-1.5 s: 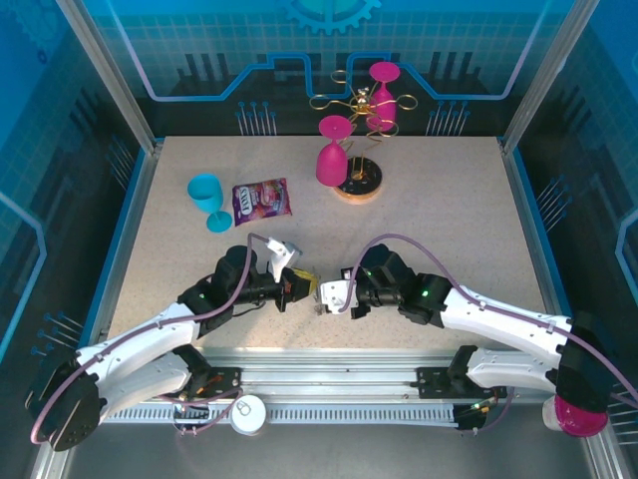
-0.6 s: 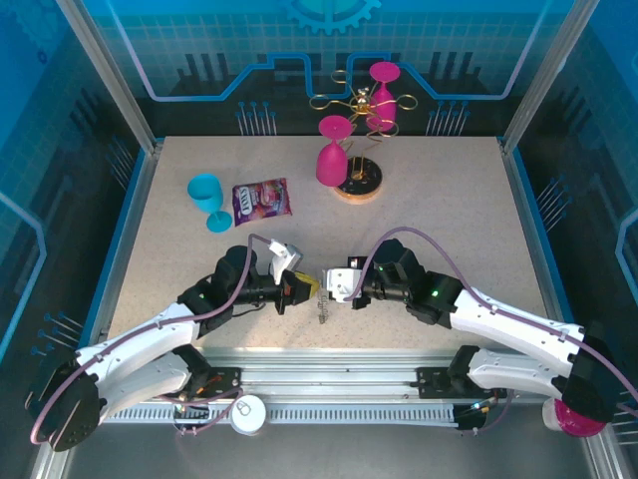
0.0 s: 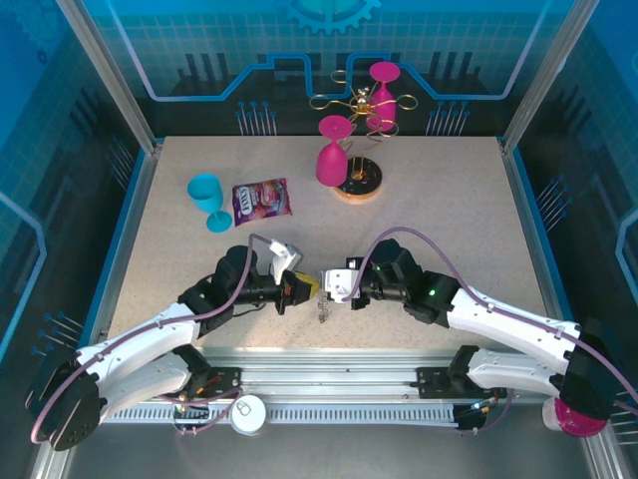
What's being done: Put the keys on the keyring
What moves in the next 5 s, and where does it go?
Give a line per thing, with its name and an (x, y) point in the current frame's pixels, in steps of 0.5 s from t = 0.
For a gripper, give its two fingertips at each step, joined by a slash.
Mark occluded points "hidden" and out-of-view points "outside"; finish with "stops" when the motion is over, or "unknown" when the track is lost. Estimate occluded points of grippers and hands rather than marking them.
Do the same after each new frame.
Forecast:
key with red tag: hidden hidden hidden hidden hidden (349, 292) (354, 298) (359, 303) (360, 303) hidden hidden
robot's right gripper: (326, 279)/(326, 278) (326, 282)/(326, 281) (325, 286)/(325, 285) (324, 287)/(324, 287) (327, 293)/(327, 292) (341, 279)/(341, 279) (356, 295)/(356, 294) (358, 298)/(358, 298) (358, 300)/(365, 296) (358, 303)/(369, 296) (362, 298)/(366, 296)

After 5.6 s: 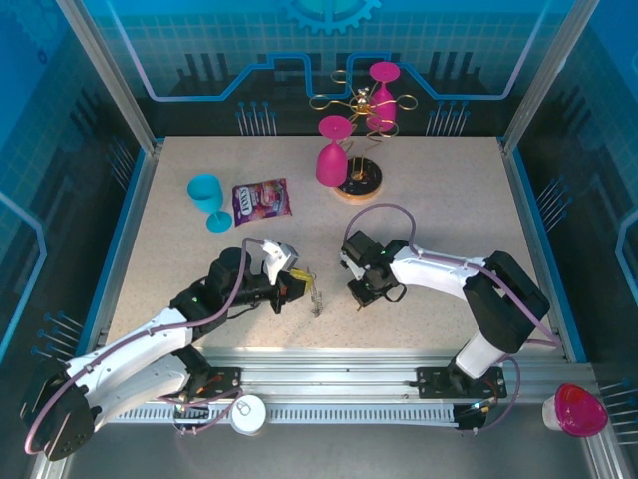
key with red tag: (360, 303) (360, 303) (360, 304) (358, 301) (348, 285) hidden hidden hidden hidden hidden hidden
robot's right gripper: (362, 297)/(365, 295) (362, 297)/(364, 296) (362, 298)/(365, 296) (362, 295)/(362, 295) (343, 291)/(343, 290) (324, 288)/(324, 287) (320, 283)/(320, 282) (324, 287)/(324, 287) (319, 282)/(319, 282) (335, 270)/(335, 269) (352, 287)/(352, 287)

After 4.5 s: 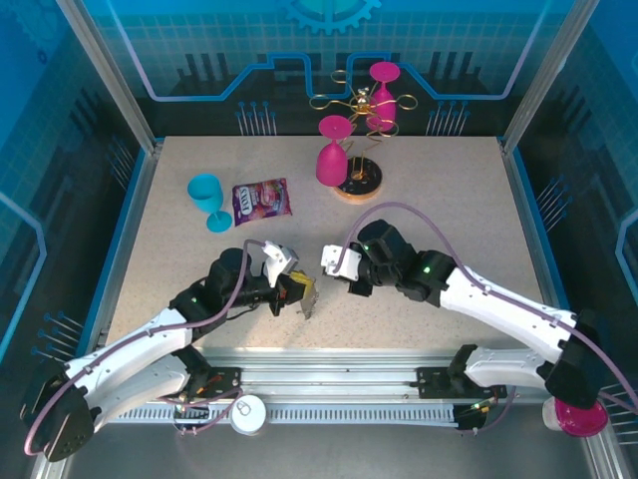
robot's right gripper: (334, 270)/(335, 269) (352, 287)/(352, 286) (355, 294)/(357, 292) (357, 294)/(360, 292) (357, 294)/(359, 292) (356, 291)/(356, 290) (337, 289)/(337, 289) (357, 293)/(357, 293) (360, 299)/(364, 296) stops

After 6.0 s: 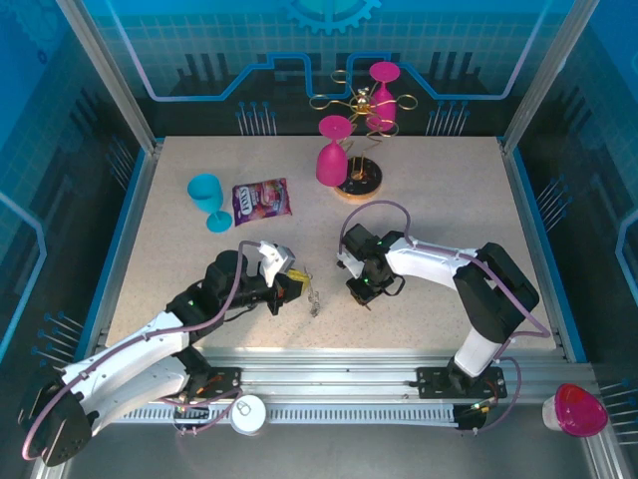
key with red tag: (363, 302) (353, 299) (344, 296) (333, 295) (319, 306) (315, 308) (323, 299) (331, 294) (328, 286) (324, 286) (322, 286)
robot's left gripper: (308, 280)/(308, 280) (308, 280)/(308, 280) (308, 281)/(308, 281) (311, 284)/(311, 284) (313, 284)/(313, 284) (312, 283)/(312, 283) (311, 284)/(311, 284) (311, 285)/(311, 285) (314, 290)/(314, 290) stops
robot's right gripper: (360, 299)/(362, 297) (360, 299)/(362, 298) (360, 294)/(360, 294) (334, 300)/(335, 299) (321, 325)/(321, 324) (319, 298)/(319, 297) (323, 297)/(323, 296) (337, 287)/(337, 287) (330, 284)/(330, 284) (328, 282)/(328, 282) (325, 281)/(325, 281)

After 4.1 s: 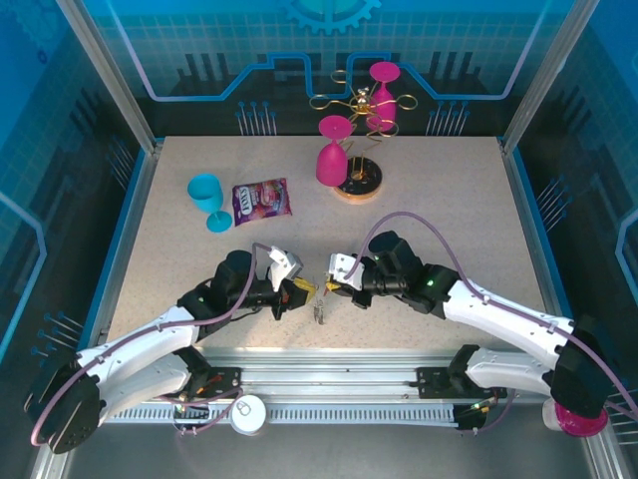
key with red tag: (326, 285) (324, 286) (322, 286) (320, 287) (320, 287) (320, 288) (319, 289) (319, 290) (319, 292) stops
robot's right gripper: (329, 283)/(330, 283) (328, 281)/(328, 281) (324, 282)/(324, 282) (323, 285)/(323, 284) (324, 284)/(324, 284) (324, 283)/(325, 282) (324, 285)/(324, 284) (323, 286)/(323, 285) (323, 287)/(323, 286) (321, 291)/(321, 290) (321, 306)/(321, 293)

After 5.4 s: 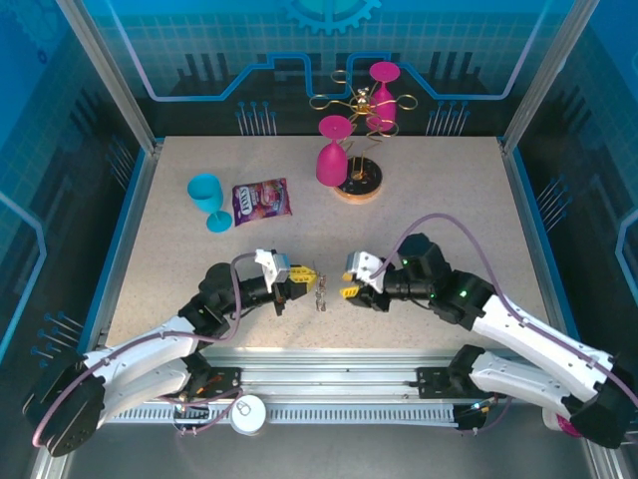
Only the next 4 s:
metal keyring with clips: (320, 291) (321, 294) (322, 297) (322, 298) (322, 298) (324, 301) (326, 304) stops
key with red tag: (322, 287) (323, 288) (325, 289) (326, 290) (328, 291) (329, 295) (330, 300) stops
robot's left gripper: (316, 275)/(316, 275) (318, 277)/(318, 277) (319, 278)/(319, 278) (320, 278)/(320, 278) (320, 278)/(320, 278) (316, 282)/(318, 287) (318, 287)/(320, 295) (321, 290)/(322, 292) (322, 290)/(322, 290)
robot's right gripper: (342, 291)/(344, 280) (331, 278)/(332, 271) (325, 278)/(325, 273) (322, 278)/(322, 273) (323, 277)/(323, 277) (328, 284)/(328, 284) (326, 288)/(326, 287) (325, 290)/(325, 289) (334, 286)/(337, 273)

